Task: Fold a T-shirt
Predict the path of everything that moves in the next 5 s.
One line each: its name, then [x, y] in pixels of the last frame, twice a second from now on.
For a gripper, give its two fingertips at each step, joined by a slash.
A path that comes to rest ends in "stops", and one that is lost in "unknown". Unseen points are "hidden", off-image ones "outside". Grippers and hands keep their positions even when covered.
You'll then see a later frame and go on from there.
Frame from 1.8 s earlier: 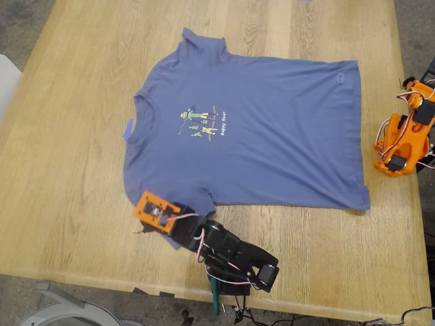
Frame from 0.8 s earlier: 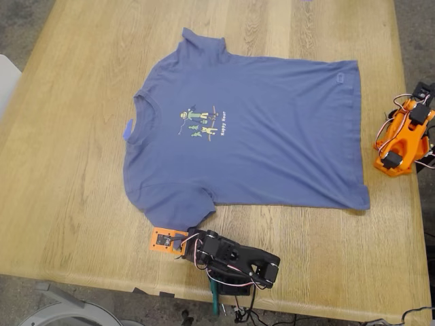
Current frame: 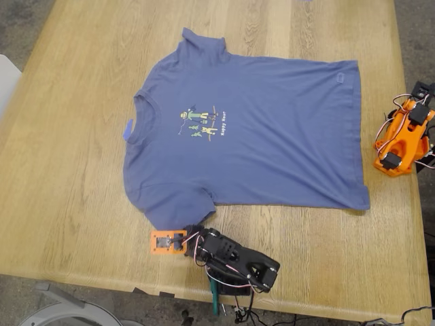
left gripper: [190, 251]/[191, 230] [191, 249]/[196, 228] [192, 248]/[207, 221] [186, 237]/[206, 217] [147, 179]/[181, 159] [133, 161]/[166, 137] [131, 161]/[160, 141] [130, 161]/[154, 146] [132, 160]/[152, 148] [139, 157]/[156, 146] [147, 154]/[161, 144]
right gripper: [390, 116]/[394, 113] [389, 117]/[393, 113] [390, 111]/[393, 108] [383, 96]/[385, 92] [358, 90]/[360, 84] [303, 111]/[307, 96] [286, 123]/[289, 107] [269, 135]/[271, 119] [256, 146]/[258, 128] [253, 155]/[257, 135] [251, 161]/[256, 141]

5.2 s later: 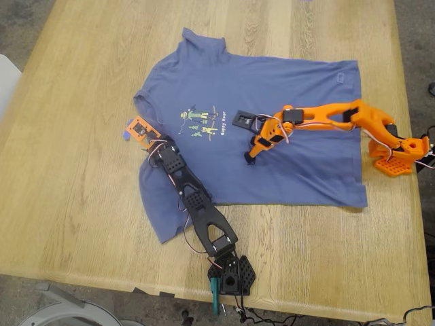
blue T-shirt: [245, 132] [246, 130] [243, 128] [255, 123] [265, 118] [273, 114] [279, 111] stops
left gripper: [151, 152]/[164, 143] [162, 139]/[174, 131] [173, 130]/[186, 124] [205, 119]/[218, 116] [240, 124]/[251, 125] [275, 140]/[286, 145] [303, 155]/[313, 162] [307, 153]/[318, 167] [294, 153]/[312, 166] [300, 152]/[310, 161] [302, 150]/[309, 156]
right gripper: [248, 162]/[253, 142] [243, 158]/[247, 143] [241, 155]/[243, 145] [245, 136]/[246, 130] [254, 121]/[254, 116] [265, 107]/[264, 103] [274, 96]/[273, 92] stops

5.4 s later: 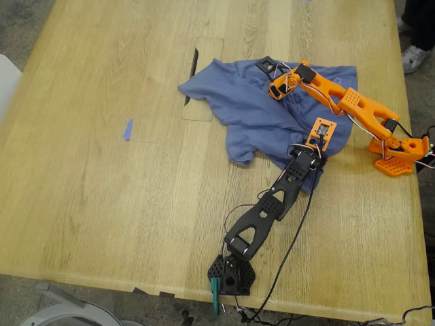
blue T-shirt: [278, 111] [272, 105] [266, 99] [263, 93] [261, 90] [259, 83] [266, 78] [273, 73] [281, 70] [294, 72] [316, 75]
left gripper: [304, 149]/[309, 152] [290, 136]/[295, 138] [277, 123]/[282, 124] [268, 111]/[273, 112] [266, 101]/[271, 102] [255, 92]/[260, 92] [248, 89]/[254, 90] [241, 87]/[248, 87] [237, 89]/[246, 89] [252, 94]/[262, 93] [280, 103]/[291, 104]
right gripper: [272, 96]/[271, 92] [268, 87]/[267, 83] [265, 79]/[264, 75] [263, 68]/[263, 64] [262, 56]/[263, 52] [268, 43]/[269, 38] [282, 35]/[283, 30] [297, 27]/[298, 22] [319, 14]/[321, 9] [336, 14]/[338, 8] [358, 17]/[360, 10]

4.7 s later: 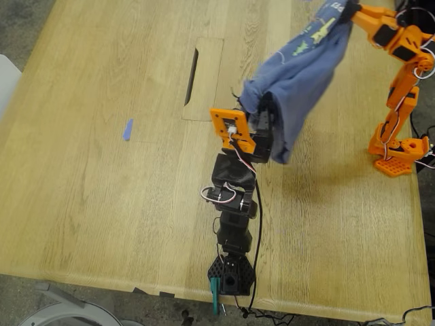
blue T-shirt: [300, 73] [327, 77] [345, 84] [341, 81] [339, 78] [343, 77] [350, 80] [367, 95] [361, 112] [327, 120] [307, 131]
left gripper: [258, 96]/[268, 95] [296, 107]/[306, 110] [326, 124]/[335, 130] [309, 119]/[319, 123] [298, 114]/[308, 117] [293, 111]/[303, 113] [296, 111]/[306, 114] [323, 128]/[331, 134] [322, 139]/[329, 142] [293, 128]/[300, 130] [259, 140]/[266, 140]
right gripper: [343, 14]/[345, 7] [368, 19]/[370, 12] [389, 28]/[391, 20] [393, 16]/[396, 9] [397, 8]/[400, 2] [401, 7]/[404, 1] [409, 11]/[412, 5] [426, 32]/[429, 26] [405, 51]/[408, 44] [363, 65]/[365, 58] [332, 75]/[333, 69]

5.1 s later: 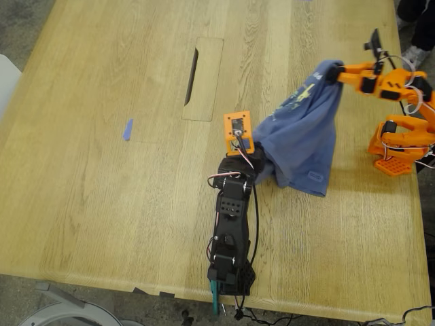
blue T-shirt: [303, 133] [288, 132] [272, 128] [255, 123] [246, 118] [251, 122] [256, 127] [258, 130] [256, 133] [262, 140] [265, 142]
left gripper: [252, 142]/[259, 143] [226, 127]/[233, 127] [205, 121]/[211, 119] [187, 118]/[193, 116] [186, 120]/[192, 118] [209, 131]/[215, 131] [232, 143]/[238, 143] [251, 156]/[257, 157] [266, 171]/[272, 173] [276, 176]/[282, 177] [289, 183]/[296, 184]
right gripper: [326, 77]/[327, 71] [294, 75]/[295, 70] [268, 71]/[270, 66] [247, 66]/[249, 60] [239, 61]/[241, 56] [254, 66]/[255, 61] [269, 71]/[268, 67] [278, 76]/[277, 72] [279, 81]/[277, 77] [301, 89]/[299, 84] [308, 100]/[305, 92]

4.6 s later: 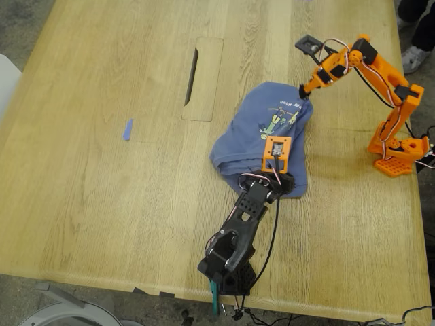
left gripper: [281, 177]/[287, 178] [292, 184]/[298, 186] [279, 189]/[294, 193] [273, 165]/[282, 168] [266, 141]/[271, 143] [256, 143]/[262, 144] [237, 148]/[242, 147] [243, 142]/[249, 142] [219, 173]/[223, 172] [188, 213]/[190, 209] [162, 245]/[163, 240]
right gripper: [303, 96]/[301, 90] [309, 101]/[306, 93] [311, 105]/[308, 96] [295, 115]/[293, 108] [279, 125]/[278, 120] [285, 122]/[284, 117] [299, 98]/[298, 94] [284, 118]/[283, 113] [315, 118]/[315, 113] [358, 114]/[359, 109] [392, 110]/[394, 106]

